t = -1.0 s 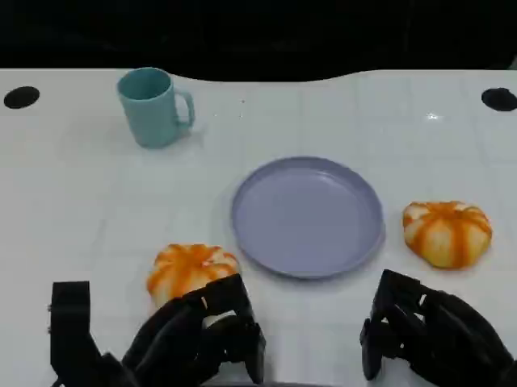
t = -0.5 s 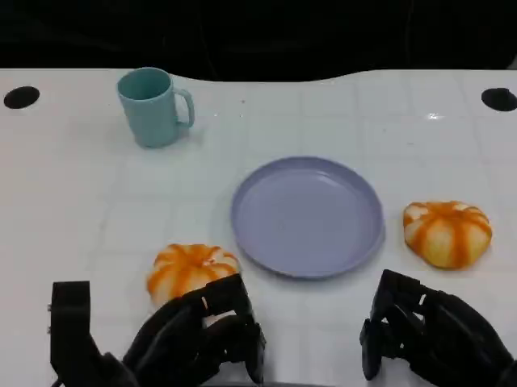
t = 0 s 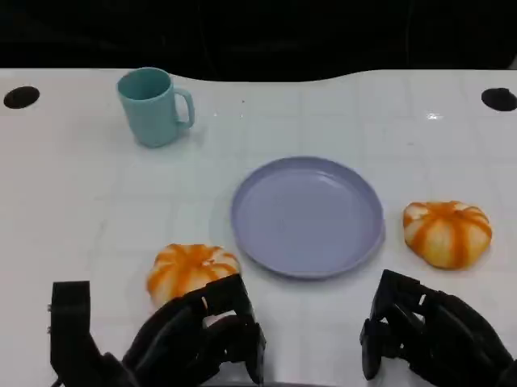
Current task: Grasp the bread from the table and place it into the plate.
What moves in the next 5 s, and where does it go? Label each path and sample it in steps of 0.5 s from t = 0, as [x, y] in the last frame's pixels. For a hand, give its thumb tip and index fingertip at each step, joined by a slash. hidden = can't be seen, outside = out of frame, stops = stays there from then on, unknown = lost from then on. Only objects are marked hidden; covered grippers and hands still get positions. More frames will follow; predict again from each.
orange-striped bread bun: [193, 279] [193, 279] [194, 280] [194, 281] [195, 281] [194, 278] [193, 275] [178, 269] [162, 258] [194, 213] [244, 185]
left robot hand: [258, 381]/[253, 327] [251, 333]/[254, 286] [232, 335]/[245, 268] [213, 338]/[237, 251] [198, 337]/[230, 238] [200, 326]/[228, 244] [202, 314]/[226, 251] [194, 298]/[207, 247] [184, 281]/[189, 236] [216, 239]/[218, 190] [262, 214]/[268, 165]

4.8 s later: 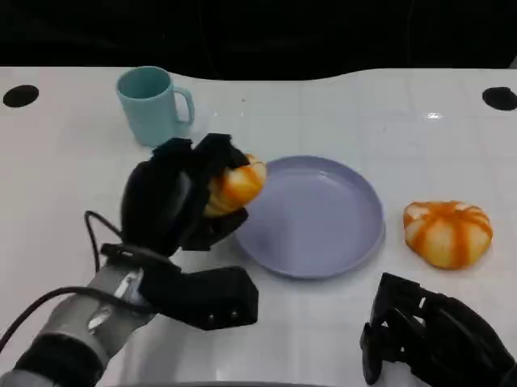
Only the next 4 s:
orange-striped bread bun: [225, 186] [272, 184] [276, 202] [279, 220] [281, 231] stops
left robot hand: [246, 214]/[247, 163] [287, 215]/[300, 168] [288, 227]/[306, 169] [289, 238]/[312, 170] [284, 265]/[306, 193] [270, 315]/[280, 248] [256, 365]/[255, 303] [248, 385]/[242, 325] [244, 385]/[238, 325]

